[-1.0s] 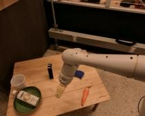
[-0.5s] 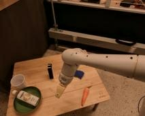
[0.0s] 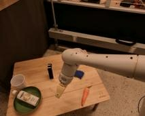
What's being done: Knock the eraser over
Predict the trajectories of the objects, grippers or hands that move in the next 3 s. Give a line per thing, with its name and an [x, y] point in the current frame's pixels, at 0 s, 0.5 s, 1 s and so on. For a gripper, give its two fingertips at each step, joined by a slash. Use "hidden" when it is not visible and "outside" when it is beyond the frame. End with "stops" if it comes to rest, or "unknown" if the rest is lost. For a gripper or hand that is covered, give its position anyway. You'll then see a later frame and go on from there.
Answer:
robot's right gripper: [57, 96]/[63, 86] [57, 96]/[63, 86] [57, 96]/[63, 86] [59, 93]/[64, 82] [63, 79]/[66, 70] [62, 65]/[62, 64] [55, 67]/[55, 66]

